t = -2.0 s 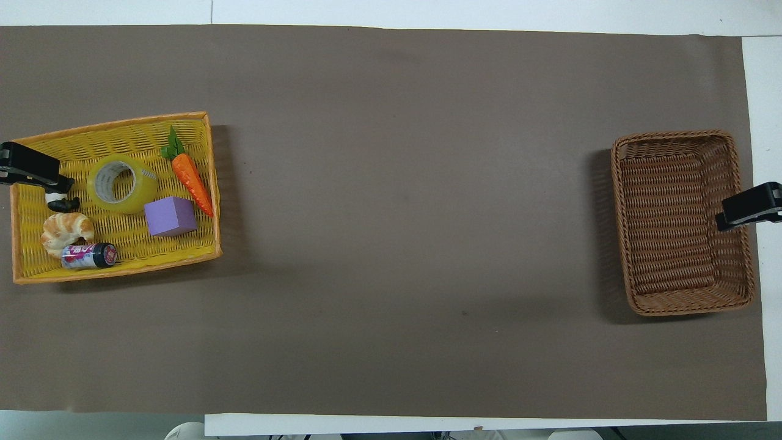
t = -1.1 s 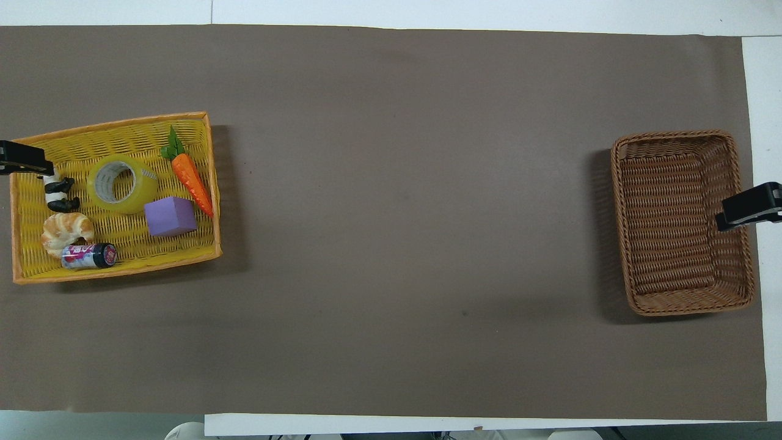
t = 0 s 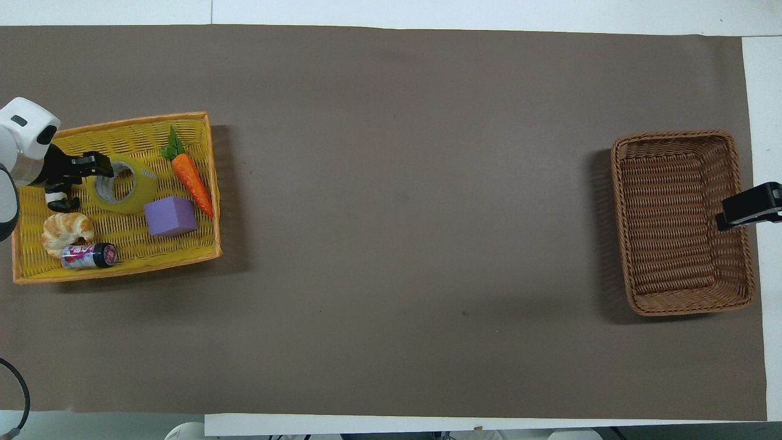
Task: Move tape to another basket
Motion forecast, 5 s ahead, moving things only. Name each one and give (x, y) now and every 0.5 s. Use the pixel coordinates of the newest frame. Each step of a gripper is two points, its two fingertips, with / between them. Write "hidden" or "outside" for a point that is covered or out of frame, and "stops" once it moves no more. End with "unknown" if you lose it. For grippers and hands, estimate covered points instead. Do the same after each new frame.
yellow tape roll: (122, 185) (122, 185) (126, 185) (107, 152) (188, 114) (263, 121) (280, 123) (288, 128) (316, 147) (322, 166) (320, 169)
robot's left gripper: (107, 171)/(77, 178) (120, 183)/(92, 188) (114, 191)/(104, 193) (94, 162)/(84, 164) (168, 124)/(156, 127) (253, 134)/(242, 138) (264, 135)/(253, 139) (270, 139)/(259, 143) (299, 157)/(287, 160) (305, 177)/(293, 180) (303, 179)/(291, 182)
robot's right gripper: outside/(722, 223) outside/(722, 223) outside/(722, 223) outside/(722, 223) outside/(722, 223) outside/(723, 223) (731, 204)/(681, 205) (553, 140)/(531, 118) (439, 121)/(418, 89) (390, 133)/(369, 101) (382, 151)/(359, 122)

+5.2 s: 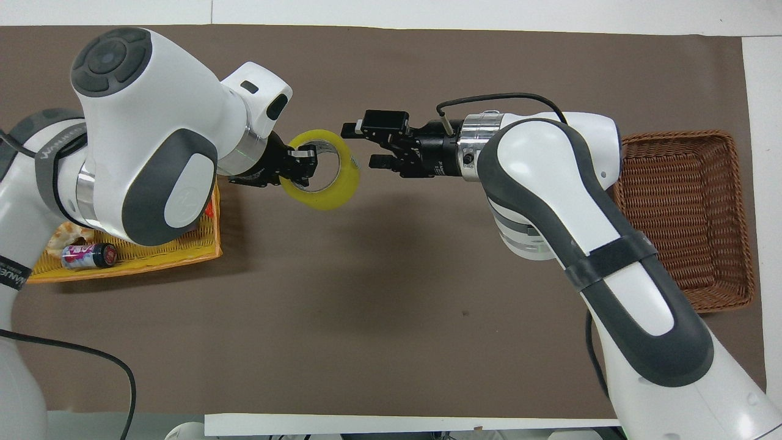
yellow tape roll: (319, 170) (319, 170) (319, 170) (317, 172) (319, 166) (374, 158) (538, 170) (657, 207) (671, 236) stops
robot's left gripper: (303, 179)/(291, 182) (302, 179)/(291, 182) (302, 179)/(291, 182) (301, 181)/(289, 184) (301, 175)/(280, 180) (208, 128)/(152, 151) (85, 127)/(29, 152) (50, 144)/outside (34, 149)/outside (22, 149)/outside (12, 144)/outside
robot's right gripper: (370, 160)/(345, 132) (360, 168)/(333, 142) (360, 170)/(334, 146) (350, 168)/(332, 153) (347, 171)/(330, 156) (375, 172)/(358, 159) (565, 167)/(558, 158) (713, 222)/(708, 221) (694, 237)/(690, 238) (687, 236)/(683, 239) (720, 210)/(700, 224)

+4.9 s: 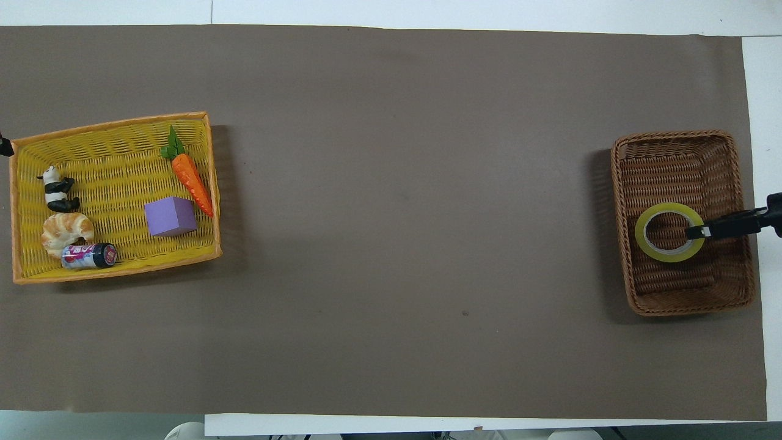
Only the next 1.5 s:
robot's left gripper: (8, 146)/outside (21, 137)/outside (19, 142)/outside (26, 147)/outside
robot's right gripper: (711, 216)/(694, 227) (780, 189)/(735, 207) outside/(761, 209) outside/(724, 196)

